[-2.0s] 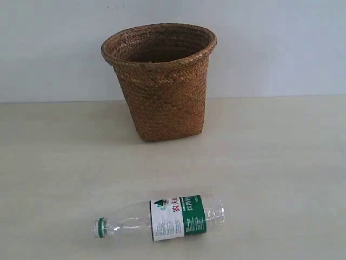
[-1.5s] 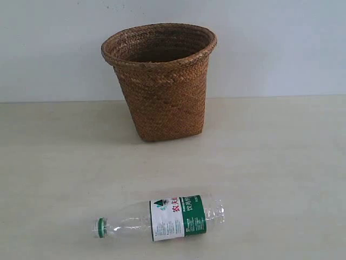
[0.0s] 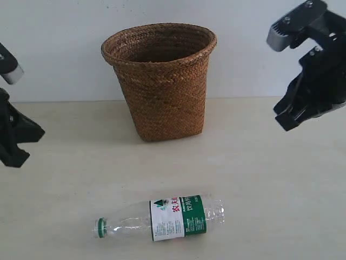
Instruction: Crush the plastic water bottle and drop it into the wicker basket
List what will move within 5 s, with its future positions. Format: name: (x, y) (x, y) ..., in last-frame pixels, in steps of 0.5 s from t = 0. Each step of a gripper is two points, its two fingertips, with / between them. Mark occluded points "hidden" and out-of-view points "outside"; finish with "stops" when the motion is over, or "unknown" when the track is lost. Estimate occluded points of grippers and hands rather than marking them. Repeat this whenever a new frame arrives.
robot's left gripper: (40, 133)/(41, 135) (80, 173)/(81, 182) (102, 196)/(98, 236) (106, 214)/(103, 250) (114, 212)/(110, 245) (114, 218)/(112, 238) (114, 217)/(112, 236) (114, 217)/(112, 236) (114, 217)/(112, 237) (114, 215)/(113, 235) (115, 215)/(113, 234)
robot's right gripper: (275, 116)/(275, 115) (228, 142)/(228, 142) (225, 154)/(225, 154) (223, 153)/(223, 153) (207, 175)/(207, 175) (174, 183)/(174, 183) (148, 202)/(148, 202) (149, 212)/(149, 212) (155, 221)/(155, 221) (158, 222)/(158, 222) (159, 225)/(159, 225)

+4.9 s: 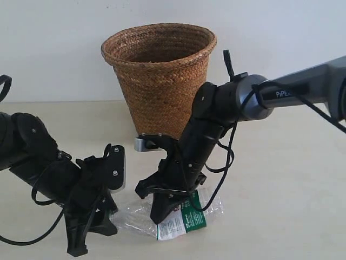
clear plastic water bottle: (163, 218) (165, 215) (165, 217) (165, 219) (166, 218) (169, 213) (185, 161) (162, 99) hidden hidden hidden
robot's left gripper: (115, 215)/(113, 234) (116, 215)/(115, 235) (115, 217)/(114, 237) (115, 218)/(114, 237) (115, 217)/(114, 236) (115, 217)/(114, 236) (125, 162)/(122, 182) (111, 6)/(140, 37) (105, 45)/(107, 46) (45, 103)/(47, 103) (13, 144)/(15, 145)
robot's right gripper: (159, 225)/(159, 225) (168, 206)/(168, 206) (177, 192)/(177, 192) (183, 213)/(183, 212) (182, 217)/(182, 217) (182, 150)/(182, 150) (277, 123)/(277, 123) (279, 113)/(279, 113) (279, 106)/(279, 106) (338, 141)/(338, 141) outside

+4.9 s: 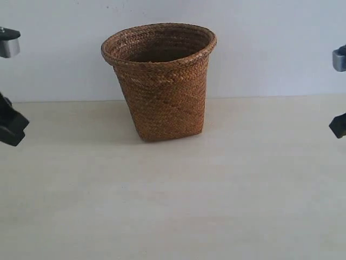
robot's left gripper: (18, 138)/(20, 139) outside outside outside outside outside outside outside outside outside outside

